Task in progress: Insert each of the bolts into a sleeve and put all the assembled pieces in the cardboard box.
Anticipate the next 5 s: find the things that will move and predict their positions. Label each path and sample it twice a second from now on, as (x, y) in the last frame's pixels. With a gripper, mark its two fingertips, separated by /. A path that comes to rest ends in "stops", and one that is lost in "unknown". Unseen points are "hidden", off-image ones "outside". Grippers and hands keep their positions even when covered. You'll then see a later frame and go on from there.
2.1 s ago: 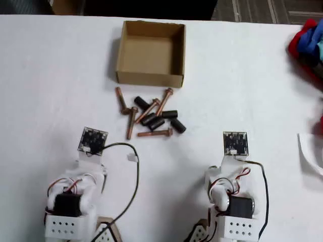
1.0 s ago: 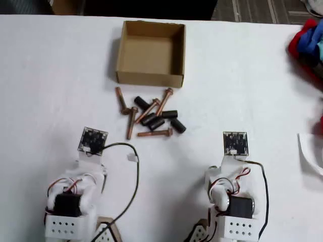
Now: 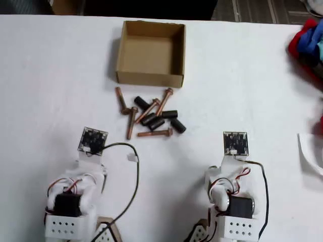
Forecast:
copper bolt: (155, 133) (155, 133) (155, 133) (155, 133) (155, 133) (155, 133) (155, 134) (153, 146) stops
left gripper: (93, 169)/(97, 170) (93, 169)/(97, 170) (93, 169)/(97, 170) (93, 169)/(97, 170) (93, 169)/(97, 170) (93, 169)/(97, 170) (93, 169)/(97, 170) (93, 169)/(97, 170) (93, 169)/(97, 170) (91, 166)/(96, 167) (83, 150)/(88, 151)
right gripper: (221, 170)/(226, 170) (209, 164)/(214, 163) (191, 144)/(196, 141) (186, 129)/(195, 125) (181, 128)/(195, 119) (175, 128)/(189, 119) (172, 131)/(187, 121) (172, 131)/(185, 123) (179, 128)/(188, 122) (198, 114)/(206, 108) (203, 141)/(211, 135)

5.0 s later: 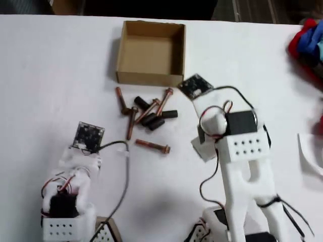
left gripper: (83, 150)/(88, 151) (110, 140)/(114, 142) (145, 139)/(146, 159) (159, 136)/(158, 168) (158, 135)/(159, 164) (157, 136)/(157, 160) (159, 139)/(160, 159) (162, 144)/(162, 156) (155, 138)/(156, 144) (139, 115)/(142, 120) (122, 113)/(126, 117)
right gripper: (203, 141)/(211, 135) (224, 144)/(233, 140) (259, 149)/(268, 148) (280, 157)/(290, 159) (280, 160)/(290, 161) (280, 160)/(290, 161) (280, 160)/(290, 161) (280, 160)/(290, 161) (275, 157)/(284, 158) (262, 149)/(271, 149) (239, 139)/(249, 138)

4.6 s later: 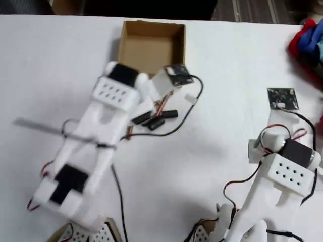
black sleeve: hidden hidden hidden (199, 110) (192, 99) (185, 104) (182, 103) hidden hidden hidden hidden
copper bolt: hidden hidden hidden hidden (102, 71) (134, 66) (155, 67) (170, 68) (181, 70) (185, 75) (185, 74)
left gripper: (136, 110)/(139, 115) (118, 113)/(123, 117) (101, 117)/(107, 119) (92, 109)/(98, 110) (97, 76)/(106, 77) (129, 65)/(139, 66) (151, 66)/(161, 68) (165, 67)/(176, 69) (176, 68)/(187, 71) (180, 73)/(190, 77) (180, 73)/(190, 76)
right gripper: (259, 148)/(269, 148) (234, 137)/(244, 136) (209, 126)/(219, 124) (193, 107)/(204, 105) (186, 97)/(197, 95) (180, 103)/(190, 101) (177, 102)/(188, 100) stops

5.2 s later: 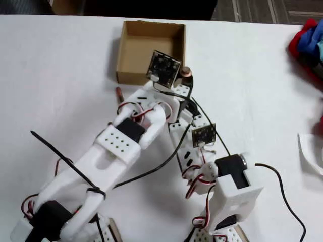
copper bolt: (185, 75) (184, 78) (184, 84) (184, 88) hidden hidden hidden (183, 58) (172, 39) (163, 41) (167, 45)
left gripper: (180, 73)/(191, 77) (179, 76)/(189, 80) (179, 84)/(189, 87) (178, 86)/(191, 91) (176, 82)/(197, 89) (164, 83)/(192, 91) (113, 107)/(143, 109) (73, 126)/(105, 122) (75, 125)/(106, 120) stops
right gripper: (176, 100)/(187, 97) (178, 99)/(189, 96) (179, 100)/(190, 97) (179, 101)/(191, 98) (179, 101)/(190, 98) (179, 97)/(190, 94) (180, 77)/(191, 75) (179, 58)/(190, 56) (168, 44)/(179, 42) (159, 47)/(169, 45) (163, 50)/(173, 48)

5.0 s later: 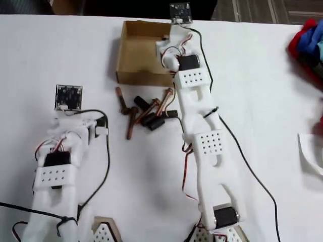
copper bolt: (167, 45) (168, 50) (169, 54) hidden (176, 64) hidden hidden (176, 64) stops
right gripper: (163, 50)/(173, 48) (164, 54)/(174, 52) (165, 58)/(175, 56) (171, 52)/(185, 50) (181, 58)/(194, 55) (173, 82)/(183, 73) (174, 101)/(184, 93) (173, 117)/(183, 108) (170, 118)/(178, 108) (168, 120)/(175, 109) (166, 122)/(173, 110)

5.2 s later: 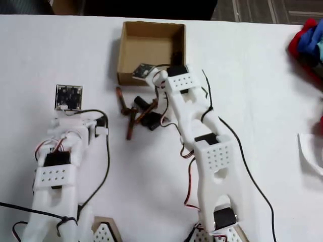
black sleeve: (156, 124) (156, 129) (160, 136) (160, 136) (160, 139) stops
left gripper: (76, 125)/(106, 119) (76, 125)/(106, 119) (76, 125)/(106, 119) (76, 125)/(106, 119) (76, 125)/(106, 119) (76, 125)/(106, 119) (76, 125)/(106, 119) (76, 125)/(106, 119) (76, 125)/(106, 120) (87, 117)/(118, 117) (96, 110)/(127, 114)
right gripper: (166, 123)/(173, 110) (167, 128)/(173, 114) (172, 128)/(178, 114) (171, 130)/(177, 116) (169, 133)/(175, 119) (171, 133)/(178, 120) (175, 131)/(183, 119) (178, 131)/(185, 122) (180, 126)/(186, 118) (191, 129)/(198, 122) (198, 133)/(206, 126)

